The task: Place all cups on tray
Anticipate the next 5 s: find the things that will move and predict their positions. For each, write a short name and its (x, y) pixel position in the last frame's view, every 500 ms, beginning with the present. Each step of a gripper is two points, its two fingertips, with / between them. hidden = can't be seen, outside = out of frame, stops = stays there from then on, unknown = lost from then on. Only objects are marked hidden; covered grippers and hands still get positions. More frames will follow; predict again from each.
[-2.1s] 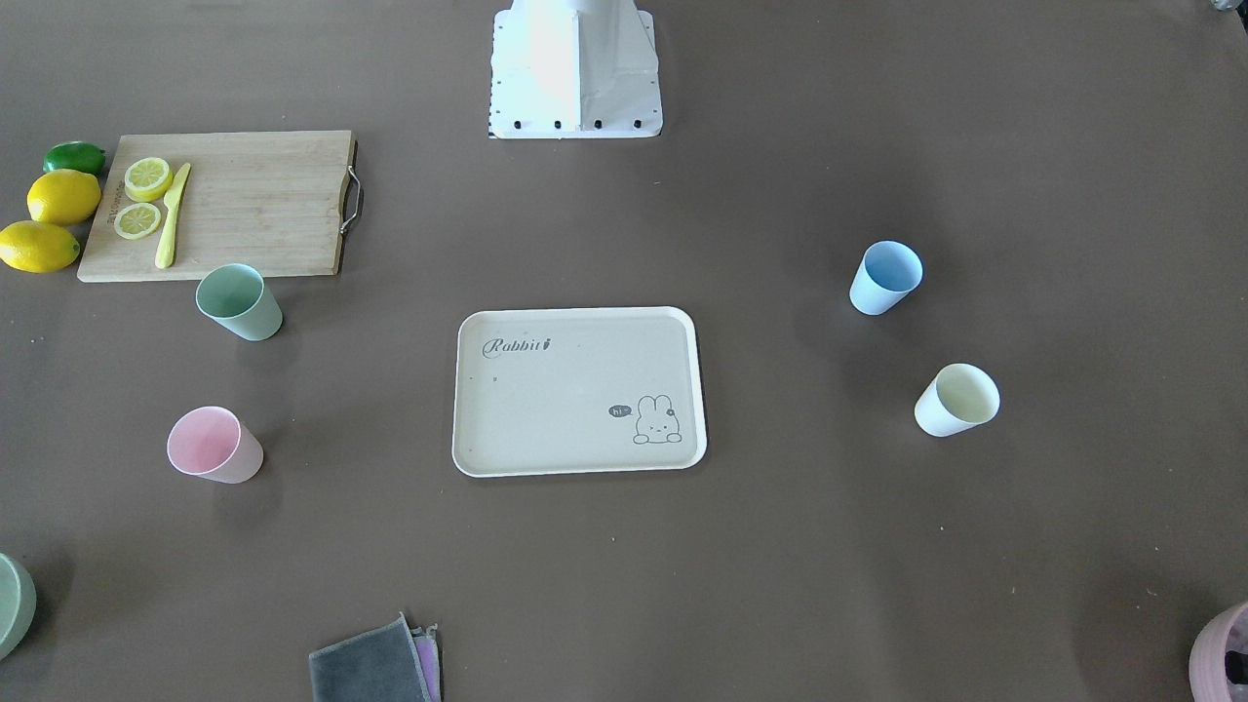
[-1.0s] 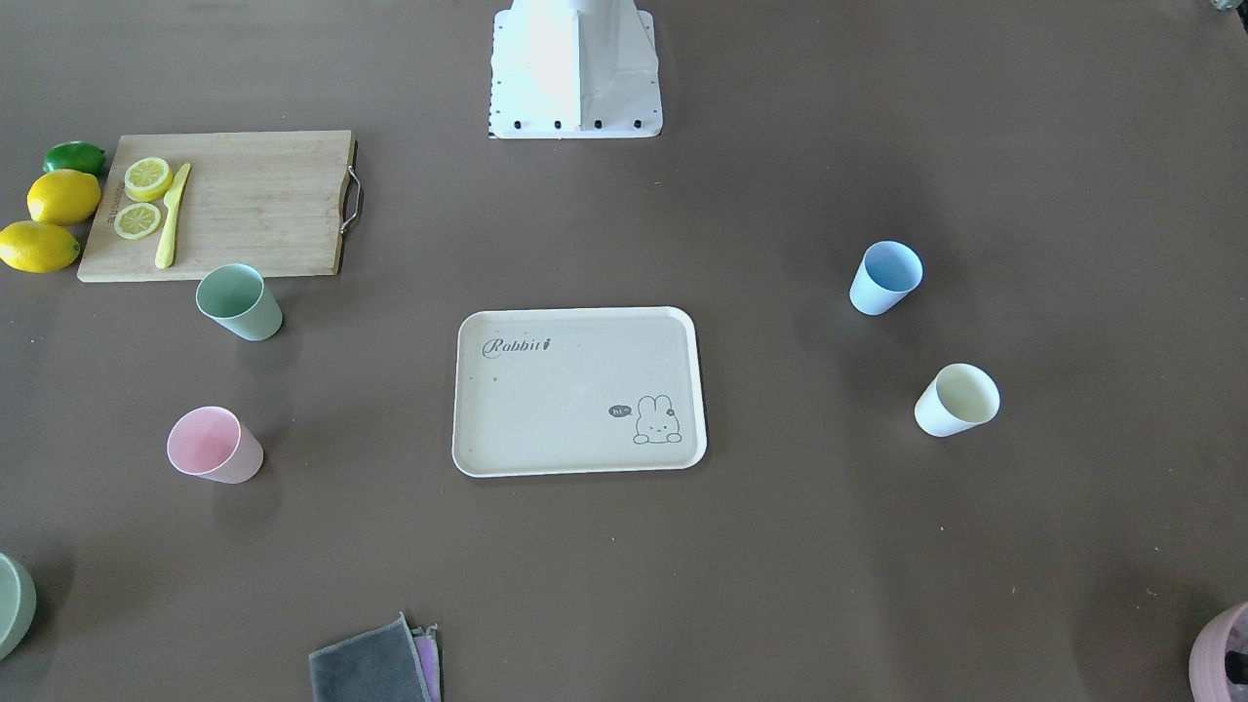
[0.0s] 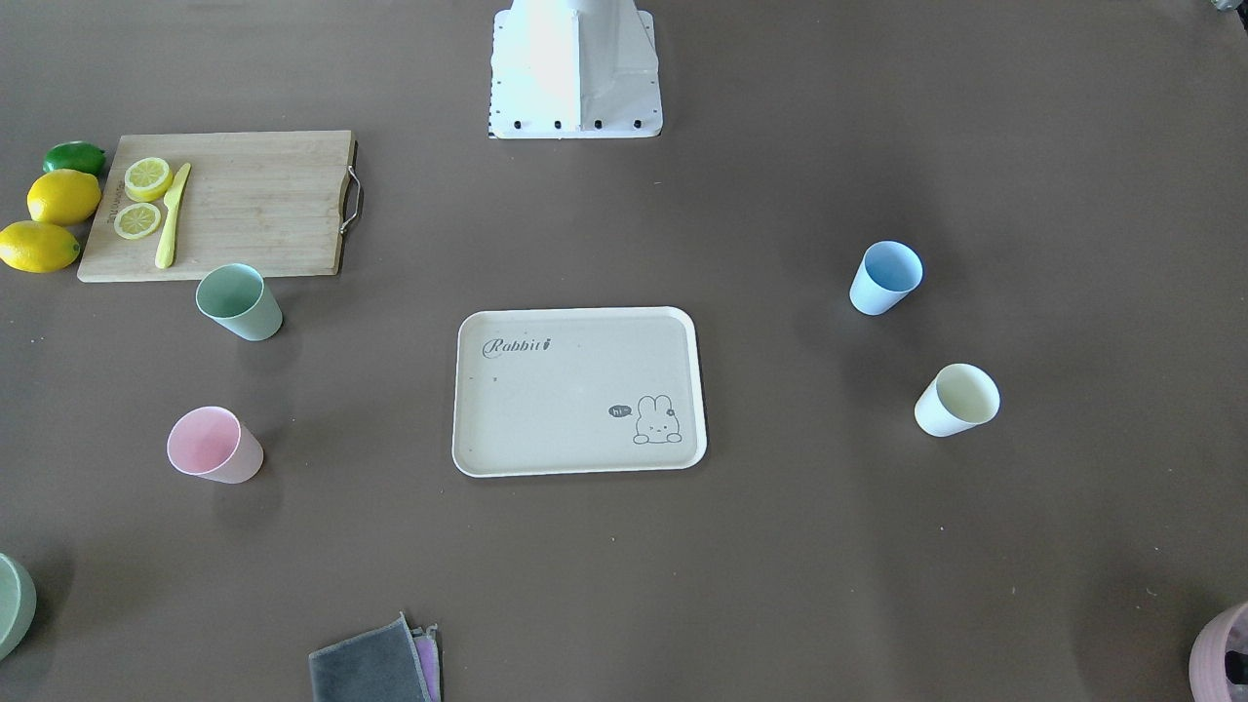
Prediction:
green cup: (240, 302) (240, 302) (240, 302) (240, 302) (240, 302) (240, 302) (240, 302) (244, 302) (247, 302) (265, 301) (298, 297)
robot's left gripper: outside outside outside outside outside outside outside outside outside outside/(1246, 321) (1241, 342)/(1179, 333)
robot's right gripper: outside outside outside outside (29, 293)/outside (150, 284)/(74, 299) (196, 282)/(123, 292) (224, 287)/(153, 294) (245, 301)/(183, 306) (238, 315)/(234, 315) (252, 300)/(249, 301)

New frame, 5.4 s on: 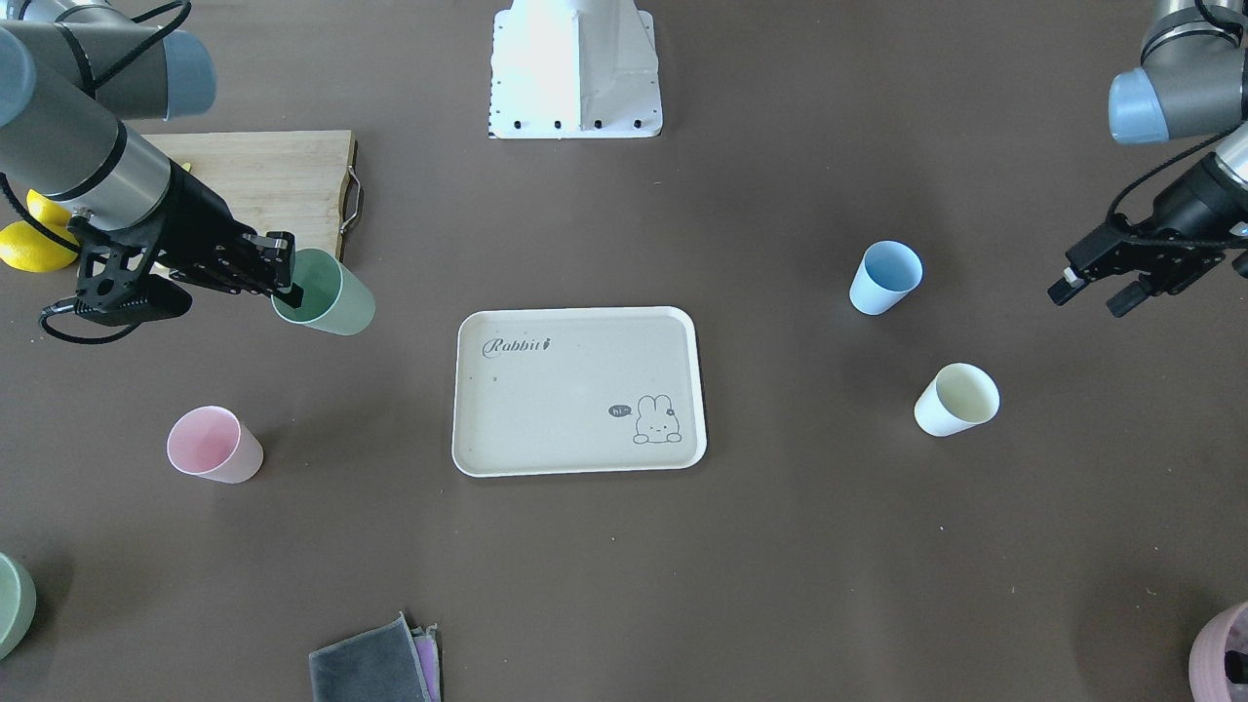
green cup: (324, 294) (383, 301) (442, 307) (473, 315) (497, 324) (510, 331) (500, 337) (491, 342) stops
blue cup: (885, 277) (885, 277) (885, 277) (867, 282) (843, 288) (815, 294) (778, 301) (742, 307) (699, 311) (675, 319) (660, 328)
robot's left gripper: (1107, 318)/(1050, 307) (1000, 292)/(944, 278) (941, 284)/(889, 269) (920, 286)/(889, 278) (885, 283)/(883, 282) (829, 308)/(828, 307) (780, 316)/(778, 316) (762, 316)/(760, 316) (724, 316)/(722, 316) (687, 330)/(685, 330) (680, 331)/(678, 331)
robot's right gripper: (299, 301)/(296, 301) (376, 297)/(373, 298) (422, 313)/(420, 313) (453, 330)/(451, 330) (477, 337)/(474, 337) (494, 335)/(491, 335) (482, 338)/(480, 338) (472, 348)/(464, 348) (489, 334)/(439, 336) (411, 351)/(327, 353) (254, 407)/(159, 409)

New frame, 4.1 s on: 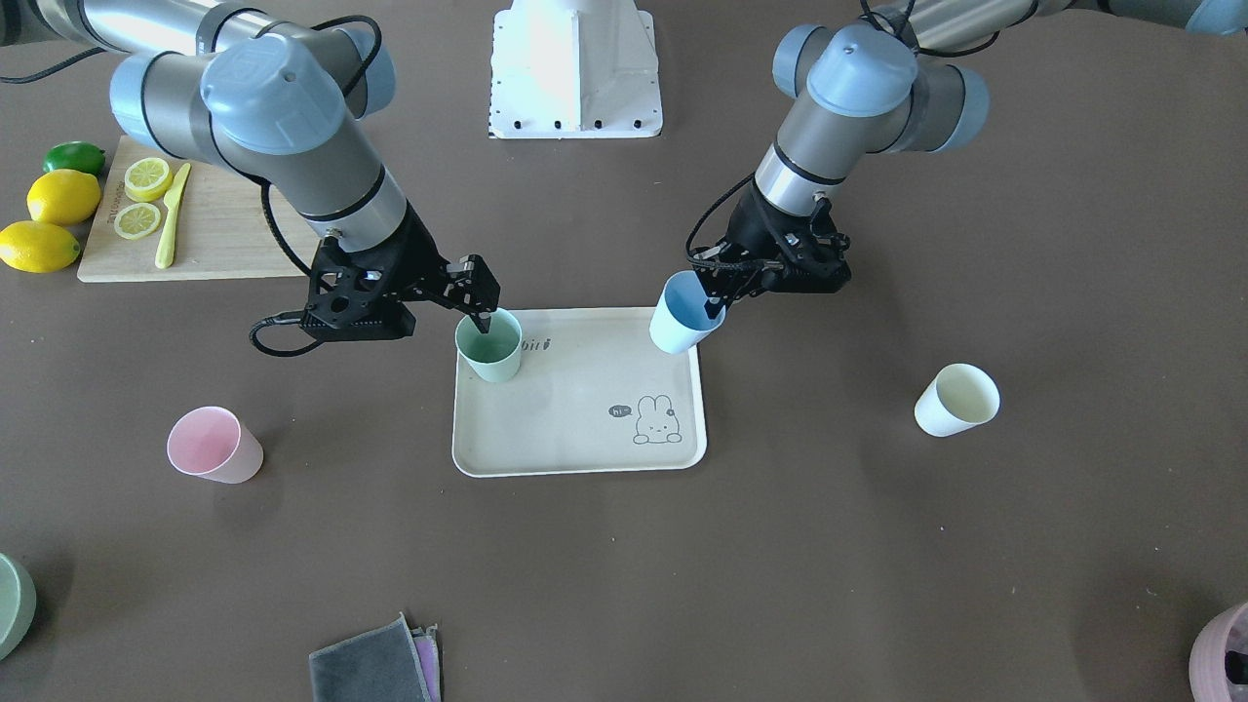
blue cup: (686, 312) (671, 321) (657, 330) stops
pink cup: (215, 445) (215, 445) (215, 445) (215, 445) (215, 445) (217, 441) (227, 429) (287, 409) (374, 385) (417, 389) (434, 404)
robot's left gripper: (707, 319)/(705, 319) (686, 332)/(684, 332) (683, 333)/(672, 334) (698, 330)/(640, 330) (710, 327)/(640, 327) (717, 322)/(646, 322) (750, 327)/(678, 328) (879, 361)/(802, 357) (1009, 377)/(933, 368) (1061, 399)/(987, 389) (1053, 412)/(981, 403)
robot's right gripper: (483, 328)/(414, 331) (363, 367)/(275, 371) (228, 418)/(132, 420) (183, 450)/(90, 449) (190, 454)/(106, 456) (212, 438)/(146, 441) (203, 438)/(193, 439) (242, 408)/(239, 408) (345, 384)/(342, 384) (398, 386)/(395, 386) (410, 402)/(408, 402)

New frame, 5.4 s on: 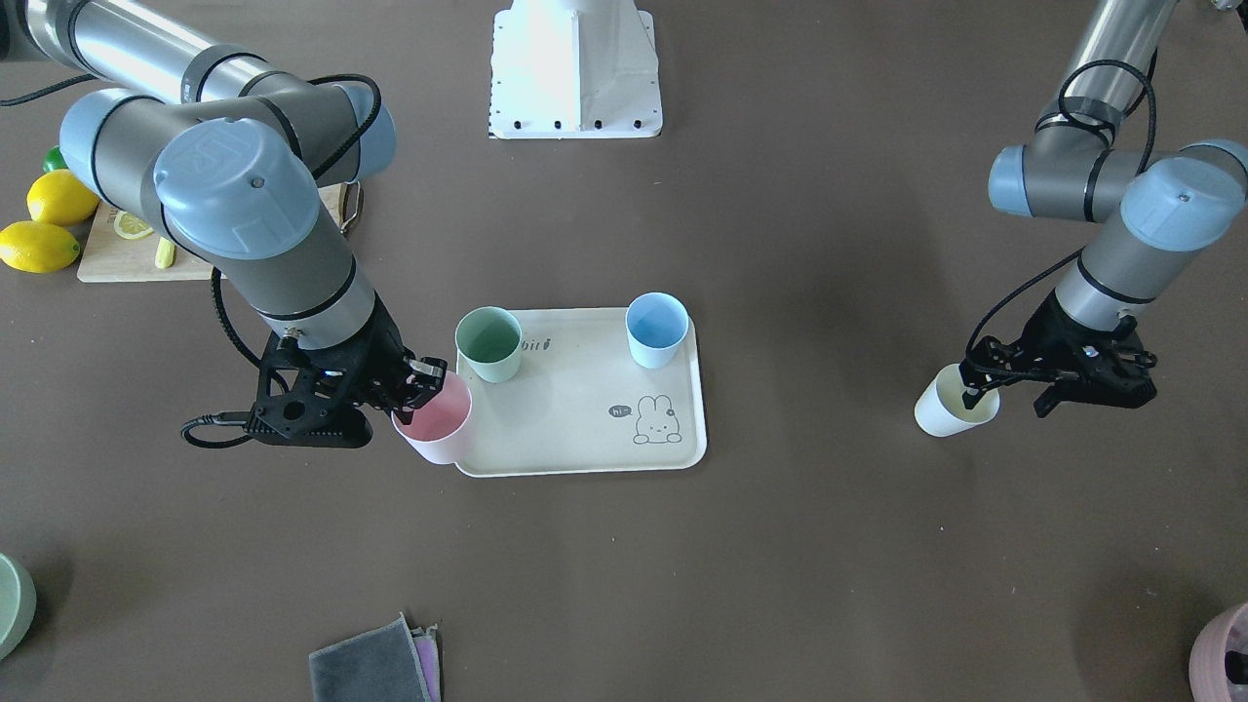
pink cup: (433, 417) (439, 429) (454, 431) (475, 427) (496, 424) stops
cream cup: (957, 400) (950, 395) (916, 400) (865, 410) (814, 420) (734, 410) (671, 403) (633, 402) stops
robot's left gripper: (1031, 415)/(963, 407) (973, 406)/(943, 402) (943, 425)/(940, 424) (885, 442)/(883, 442) (836, 437)/(833, 437) (758, 419)/(755, 419) (683, 412)/(680, 412) (651, 409)/(647, 408) (675, 413)/(613, 408) (758, 418)/(679, 404) (1013, 431)/(924, 409)
robot's right gripper: (408, 416)/(405, 416) (408, 434)/(405, 434) (443, 414)/(440, 414) (468, 410)/(465, 410) (480, 418)/(469, 419) (488, 413)/(425, 415) (416, 432)/(329, 434) (367, 450)/(278, 452) (340, 457)/(248, 462) (215, 459)/(117, 477) (20, 437)/outside

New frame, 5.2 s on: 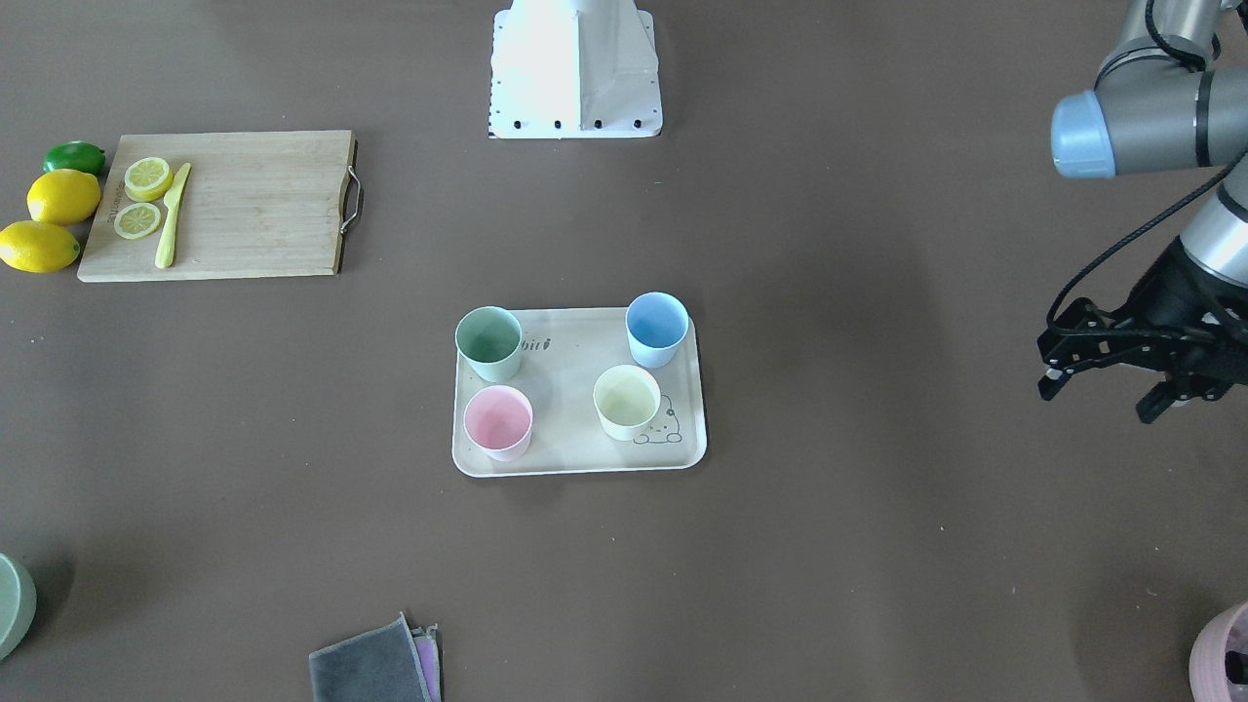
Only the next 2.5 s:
robot's left gripper: (1131, 421)/(1039, 400) outside outside outside stops

